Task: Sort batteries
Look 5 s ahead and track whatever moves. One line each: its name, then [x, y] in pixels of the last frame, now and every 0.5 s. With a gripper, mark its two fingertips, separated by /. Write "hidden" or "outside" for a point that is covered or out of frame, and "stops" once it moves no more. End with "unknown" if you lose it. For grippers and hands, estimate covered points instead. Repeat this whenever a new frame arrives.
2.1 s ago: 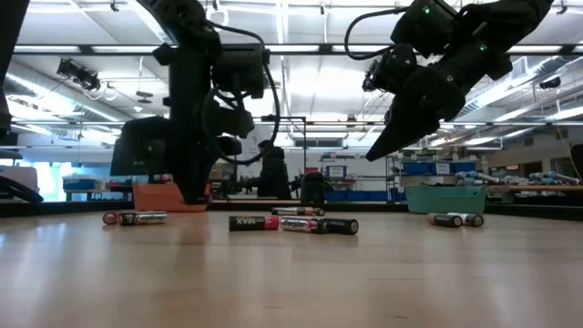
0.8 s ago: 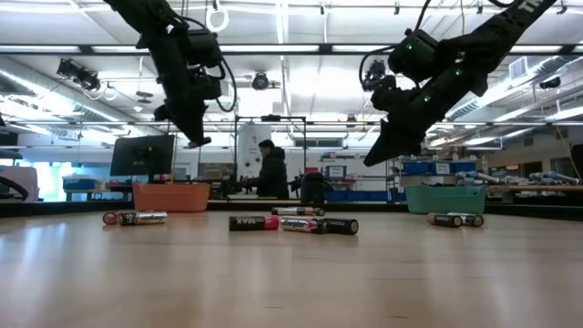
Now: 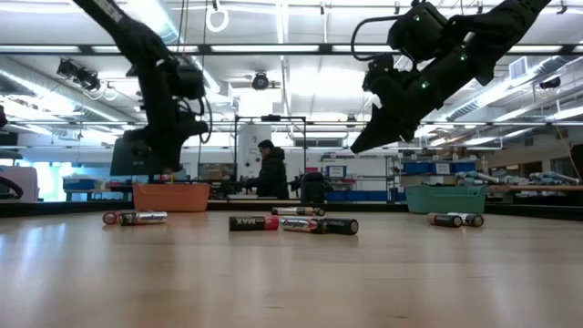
robot's left gripper: [171, 172]/[174, 172] [166, 196]/[169, 196] [166, 199]/[170, 199] [170, 202]/[174, 202] [173, 196]/[180, 196] [204, 150]/[205, 150] [226, 120]/[226, 120] stops
robot's right gripper: [352, 151]/[352, 151] [350, 147]/[350, 147] [350, 147]/[350, 148] [350, 148]/[350, 148] [347, 144]/[349, 146] [324, 132]/[324, 132] [310, 175]/[311, 175] [303, 197]/[305, 197] [311, 199]/[312, 200] [314, 202]/[321, 203] [318, 208]/[327, 208]

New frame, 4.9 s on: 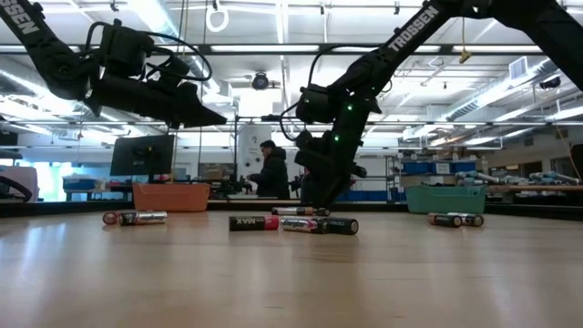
black and copper battery: [319, 212] [328, 204] [336, 197] [292, 132] [245, 64] [248, 32] [247, 28] [248, 29] [251, 29] [254, 29] [233, 75]
robot's left gripper: [226, 122]/[226, 122] [226, 123]/[226, 123] [228, 116]/[228, 116] [234, 90]/[234, 90] [239, 58]/[237, 50] [238, 48]/[234, 40] [242, 33]/[235, 22] [255, 26]/[249, 16] [252, 18]/[250, 15] [253, 11]/[252, 8] [259, 69]/[259, 67]
robot's right gripper: [316, 207]/[325, 208] [329, 219]/[337, 219] [338, 211]/[340, 210] [282, 121]/[284, 122] [247, 69]/[249, 71] [248, 41]/[250, 43] [246, 34]/[248, 36] [246, 34]/[247, 36] [246, 35]/[248, 37] [250, 41]/[256, 45] [291, 75]/[293, 75]

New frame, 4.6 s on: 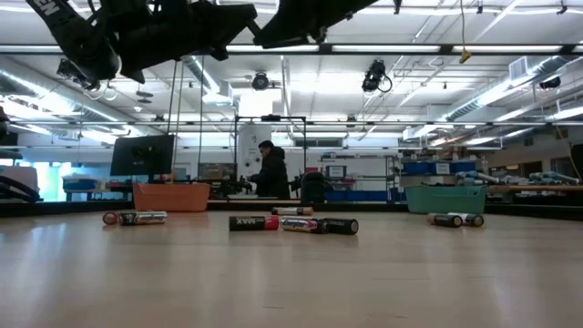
black and copper battery: [254, 29] [228, 86] [201, 143] [180, 189] hidden hidden hidden hidden hidden hidden hidden
robot's left gripper: [256, 13]/[255, 10] [248, 87]/[248, 86] [189, 166]/[192, 165] [176, 200]/[178, 200] [173, 200]/[178, 200] [187, 183]/[189, 184] [223, 135]/[223, 135] [226, 126]/[226, 126] [155, 158]/[155, 158] [142, 186]/[146, 180] [133, 213]/[137, 212]
robot's right gripper: [258, 43]/[265, 46] [297, 87]/[297, 87] [314, 128]/[314, 128] [315, 132]/[316, 132] [315, 132]/[315, 131] [321, 137]/[321, 137] [346, 149]/[347, 149] [344, 157]/[345, 157] stops

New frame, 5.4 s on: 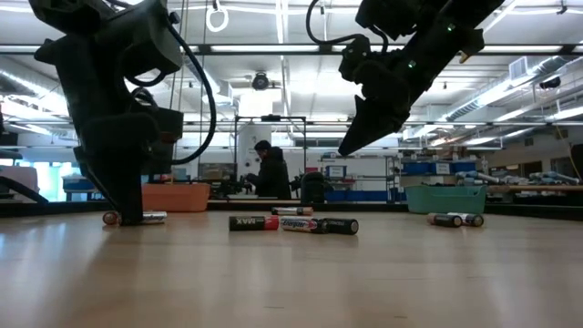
silver Energizer battery: [143, 218] [193, 169] [242, 119] [291, 70] [294, 25] [306, 4] [314, 1] [314, 1] [315, 3] [326, 1] [390, 46]
robot's left gripper: [130, 223]/[134, 223] [123, 226]/[123, 226] [203, 176]/[203, 174] [290, 76]/[290, 71] [296, 22]/[295, 18] [302, 8]/[301, 3] [318, 4]/outside [318, 5]/[317, 1] [318, 13]/[318, 5] [319, 39]/[319, 31] [307, 67]/[307, 66]
robot's right gripper: [341, 154]/[342, 154] [341, 153]/[341, 154] [351, 125]/[351, 125] [322, 47]/[322, 49] outside/[310, 4] outside/[308, 0] outside outside outside outside [410, 64]/[411, 70]

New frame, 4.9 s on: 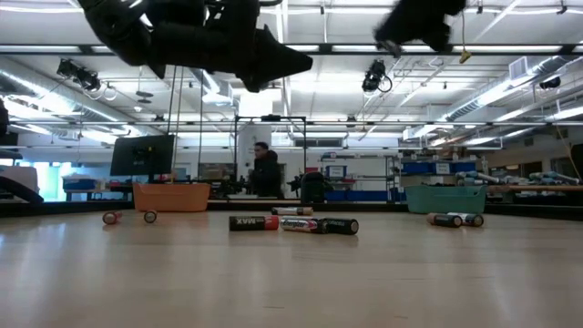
robot's left gripper: [310, 66]/[311, 63] [300, 72]/[300, 72] [297, 80]/[297, 80] [296, 86]/[296, 85] [295, 89]/[295, 89] [295, 90]/[295, 89] [284, 104]/[284, 104] [239, 145]/[238, 144] [238, 173]/[234, 166] [240, 225]/[239, 222] [243, 229]/[243, 229]
robot's right gripper: [379, 44]/[380, 50] outside outside outside outside outside outside [379, 127]/[380, 130] [356, 129]/[356, 130] [347, 129]/[347, 130] [345, 128]/[345, 129]

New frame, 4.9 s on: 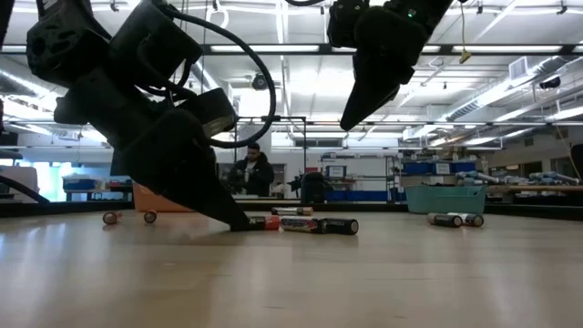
black and red MAX battery: [254, 223] [252, 189] [260, 118] [268, 68] [270, 61] [276, 63] [308, 67] [397, 128] [422, 167] [435, 183] hidden
robot's left gripper: [244, 228]/[244, 228] [243, 189]/[243, 189] [245, 117]/[244, 115] [258, 78]/[256, 75] [260, 67]/[259, 64] [262, 69]/[260, 64] [257, 94]/[259, 91] [254, 102]/[256, 101] stops
robot's right gripper: [345, 128]/[345, 129] [354, 133]/[354, 134] [303, 108]/[303, 110] [279, 56]/[281, 75] [273, 48]/[274, 58] [274, 54]/[275, 60] [314, 62]/[315, 66] [398, 126]/[402, 125] [422, 168]/[427, 167] [434, 178]/[439, 178] [441, 189]/[446, 189]

